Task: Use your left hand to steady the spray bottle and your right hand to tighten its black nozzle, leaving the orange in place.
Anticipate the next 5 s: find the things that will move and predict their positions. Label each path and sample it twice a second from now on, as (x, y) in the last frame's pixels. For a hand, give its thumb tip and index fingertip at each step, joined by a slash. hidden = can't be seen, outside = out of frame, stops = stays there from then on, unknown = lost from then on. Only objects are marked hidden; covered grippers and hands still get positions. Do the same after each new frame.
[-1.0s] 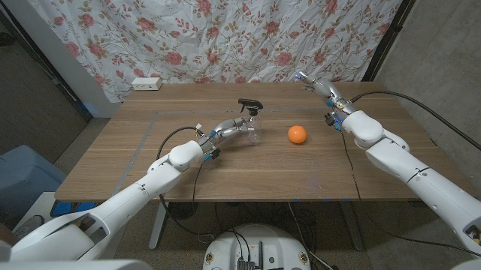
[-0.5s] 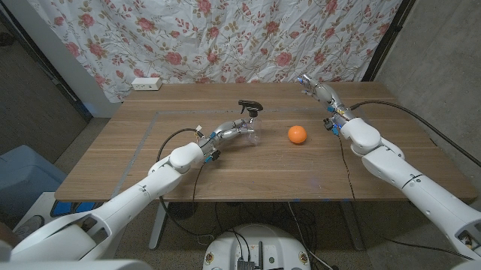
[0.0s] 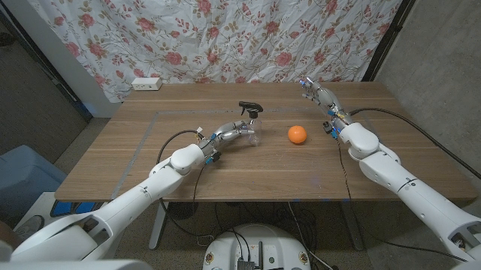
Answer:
left robot hand: (254, 132)/(255, 123) (254, 134)/(254, 125) (253, 135)/(253, 126) (252, 135)/(252, 126) (251, 136)/(251, 126) (251, 137)/(249, 125) (252, 138)/(248, 123) (251, 137)/(247, 121) (248, 135)/(246, 119) (244, 131)/(241, 115) (237, 126)/(235, 112)
right robot hand: (303, 94)/(301, 83) (303, 97)/(302, 85) (304, 98)/(303, 86) (305, 100)/(304, 88) (305, 102)/(304, 89) (305, 104)/(304, 91) (305, 105)/(304, 92) (305, 106)/(306, 92) (308, 108)/(309, 94) (309, 110)/(311, 96) (309, 110)/(312, 97)

